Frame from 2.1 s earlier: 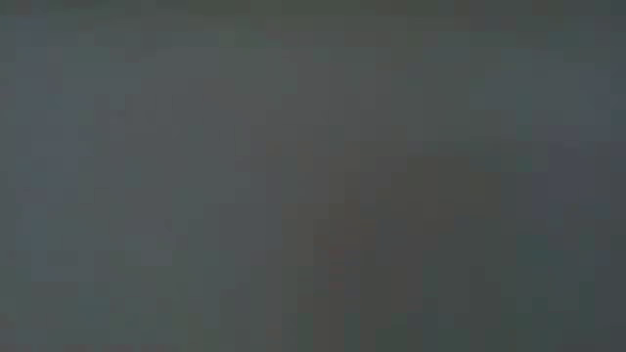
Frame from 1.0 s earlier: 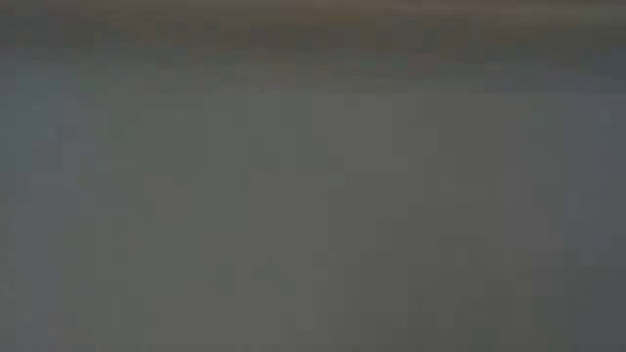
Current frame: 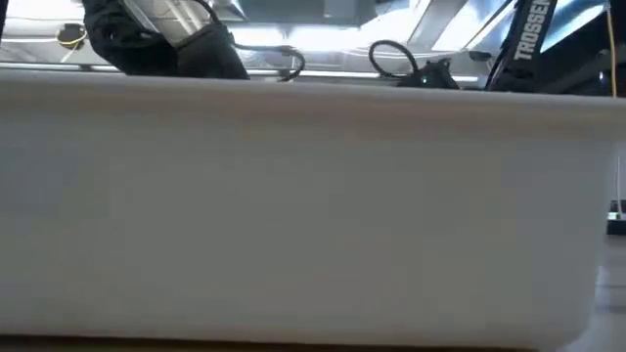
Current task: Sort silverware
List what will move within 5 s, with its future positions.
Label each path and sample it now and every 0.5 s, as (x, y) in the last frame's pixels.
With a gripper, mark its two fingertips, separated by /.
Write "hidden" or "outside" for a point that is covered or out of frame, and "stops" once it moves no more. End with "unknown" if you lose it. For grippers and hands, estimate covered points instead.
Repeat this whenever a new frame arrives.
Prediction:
left gripper: (230, 220)/(259, 215) (202, 200)/(236, 200) (218, 193)/(249, 193) (234, 197)/(263, 197) (240, 206)/(269, 206) (240, 215)/(269, 215) (240, 217)/(269, 217) (235, 235)/(259, 235) (232, 238)/(253, 238) (230, 240)/(249, 240) (231, 240)/(248, 240)
right gripper: (396, 215)/(425, 215) (455, 200)/(484, 200) (455, 193)/(484, 193) (458, 205)/(487, 205) (460, 228)/(486, 228) (450, 240)/(474, 240) (450, 240)/(465, 240) stops

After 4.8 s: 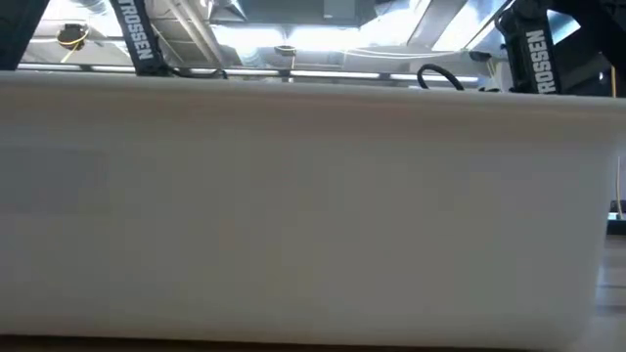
left gripper: (230, 240)/(249, 240) (233, 240)/(246, 240) (237, 240)/(243, 240) (256, 191)/(262, 191) (270, 174)/(276, 174) (286, 171)/(291, 171) (286, 163)/(291, 163) (286, 155)/(291, 155) (284, 153)/(290, 153) (281, 150)/(287, 150) (271, 156)/(277, 156)
right gripper: (453, 240)/(460, 240) (455, 239)/(462, 239) (455, 239)/(462, 239) (457, 239)/(464, 239) (445, 219)/(452, 219) (421, 191)/(427, 191) (380, 189)/(387, 189) (339, 187)/(346, 187) (323, 189)/(330, 189) (332, 173)/(338, 173) (352, 181)/(359, 181)

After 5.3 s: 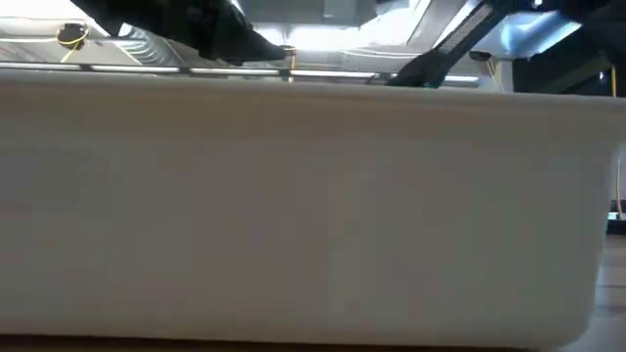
left gripper: (264, 166)/(270, 166) (251, 186)/(257, 186) (251, 186)/(257, 186) (224, 194)/(230, 194) (199, 204)/(204, 204) (182, 223)/(188, 223) (178, 233)/(184, 233) (176, 237)/(182, 237) (174, 241)/(180, 241) stops
right gripper: (367, 200)/(374, 200) (362, 230)/(369, 230) (323, 220)/(330, 220) (301, 217)/(308, 217) (284, 215)/(291, 215) (282, 215)/(292, 215) (278, 211)/(297, 211) (281, 192)/(303, 192) (285, 172)/(309, 172) (299, 160)/(324, 160) (353, 180)/(378, 180)

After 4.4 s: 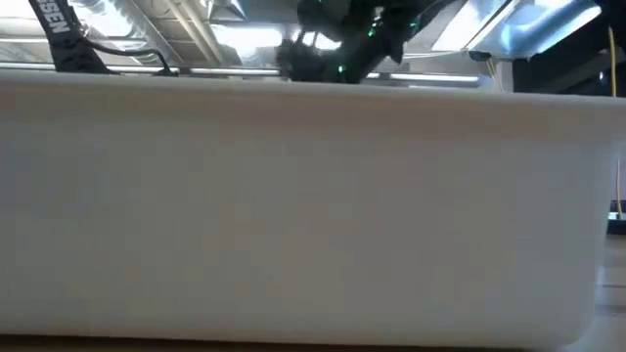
left gripper: (173, 244)/(179, 244) (173, 244)/(179, 244) (173, 244)/(179, 244) (173, 244)/(179, 244) (173, 244)/(179, 244) (171, 244)/(180, 244) (161, 244)/(186, 244) (194, 191)/(223, 191) (204, 134)/(234, 134) (204, 118)/(233, 118) (203, 120)/(233, 120)
right gripper: (289, 156)/(313, 156) (342, 176)/(367, 176) (396, 196)/(421, 196) (396, 230)/(421, 230) (394, 241)/(418, 241) (397, 243)/(413, 243) (401, 244)/(408, 244) (401, 244)/(408, 244) (401, 221)/(408, 221) (366, 180)/(373, 180) (330, 179)/(337, 179)

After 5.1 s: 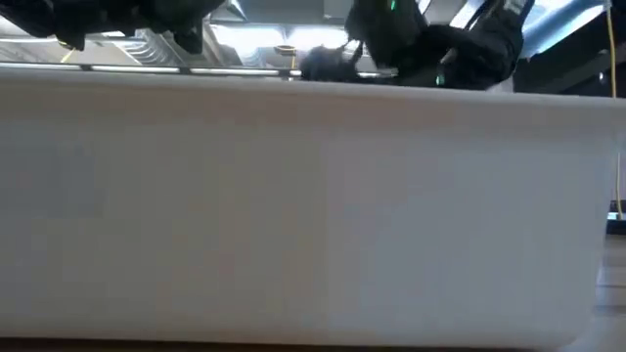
left gripper: (203, 120)/(233, 120) (203, 120)/(233, 120) (203, 122)/(233, 122) (201, 150)/(231, 150) (192, 185)/(221, 185) (186, 200)/(215, 200) (213, 193)/(243, 193) (314, 179)/(343, 179) (396, 192)/(422, 192) (422, 209)/(446, 209) (435, 225)/(460, 225)
right gripper: (323, 181)/(330, 181) (321, 198)/(328, 198) (328, 181)/(335, 181) (384, 216)/(390, 216) (421, 233)/(427, 233) (460, 227)/(467, 227) (513, 229)/(519, 229) (558, 226)/(565, 226) (575, 229)/(582, 229) stops

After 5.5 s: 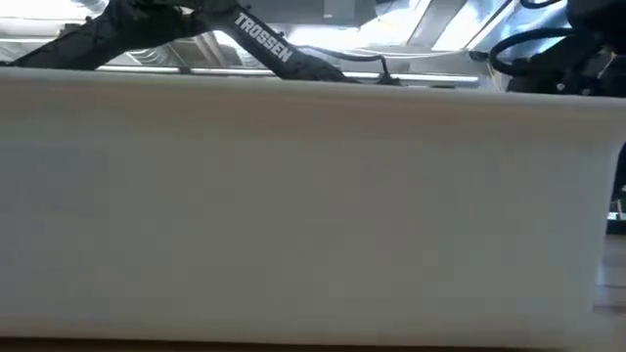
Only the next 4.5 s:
left gripper: (396, 230)/(421, 230) (372, 227)/(396, 227) (351, 235)/(376, 235) (326, 234)/(350, 234) (315, 231)/(339, 231) stops
right gripper: (567, 230)/(574, 230) (518, 230)/(525, 230) (502, 226)/(509, 226) (504, 222)/(511, 222) (475, 227)/(482, 227) (453, 227)/(460, 227) (447, 218)/(454, 218) (474, 220)/(481, 220) (499, 241)/(506, 241) (509, 257)/(518, 257)

